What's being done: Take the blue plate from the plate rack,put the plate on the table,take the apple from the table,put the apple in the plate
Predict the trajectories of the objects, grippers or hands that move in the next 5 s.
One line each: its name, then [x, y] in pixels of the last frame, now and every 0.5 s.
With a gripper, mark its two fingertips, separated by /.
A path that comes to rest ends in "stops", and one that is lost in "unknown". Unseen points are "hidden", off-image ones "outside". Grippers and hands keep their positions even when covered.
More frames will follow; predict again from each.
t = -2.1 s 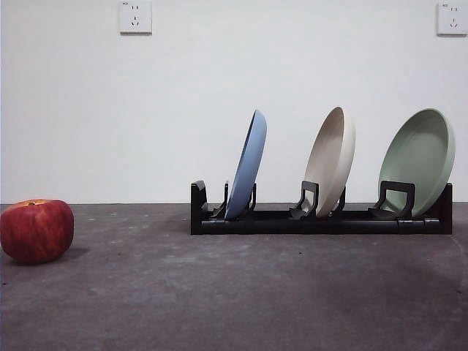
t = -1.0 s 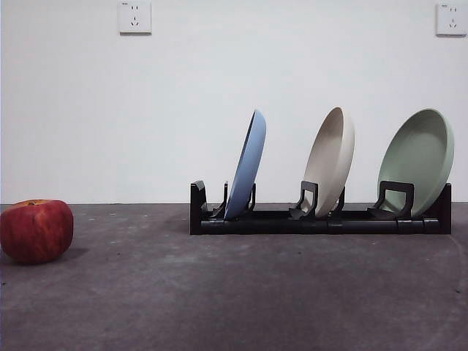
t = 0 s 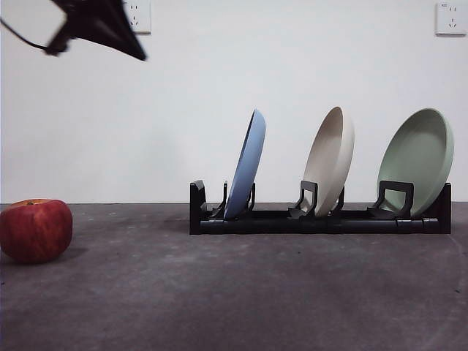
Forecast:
blue plate: [246, 165] [246, 165] [246, 165] [246, 165] [245, 165] [246, 151] [250, 113] [245, 24] hidden [159, 39] [185, 152]
left gripper: [144, 60]/[146, 57] [219, 84]/[231, 73] [237, 123]/[267, 97] [244, 136]/[273, 117] [253, 129]/[267, 122] [257, 109]/[265, 108] [255, 63]/[263, 63] outside outside outside [227, 137]/[232, 144]

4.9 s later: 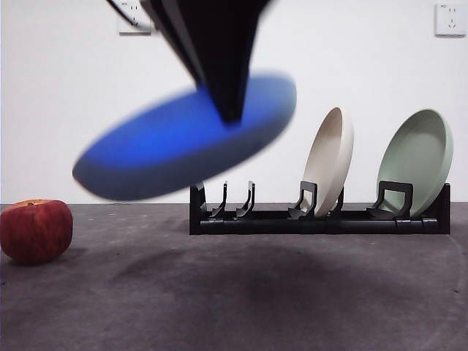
blue plate: [185, 137] [186, 262] [188, 283] stops
red apple: [37, 231] [37, 231] [37, 231] [37, 231] [37, 231] [37, 231] [37, 231] [37, 231] [37, 231] [37, 231] [40, 207]
left gripper: [227, 117]/[233, 123] [223, 278]/[227, 287] [208, 265]/[237, 310] outside outside outside outside outside outside outside outside
right gripper: outside outside outside outside [275, 3]/[341, 92] [128, 19]/[210, 89] [29, 46]/[115, 93] [0, 146]/[75, 164] [0, 214]/[65, 220] [0, 239]/[67, 243] [1, 216]/[73, 222]

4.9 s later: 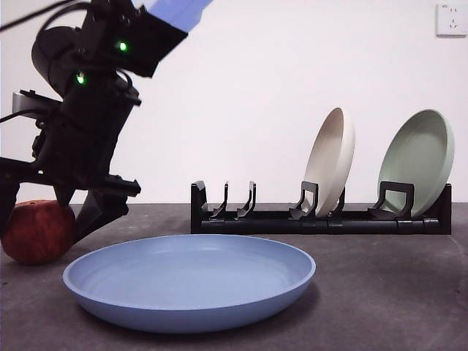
red apple: [39, 232] [49, 115] [161, 178] [182, 226] [193, 243] stops
right gripper: [1, 239]/[70, 245] [5, 127]/[86, 134] [116, 196]/[195, 185] [135, 245]/[216, 232] [131, 253]/[228, 243] [219, 46]/[312, 78] outside outside outside outside outside

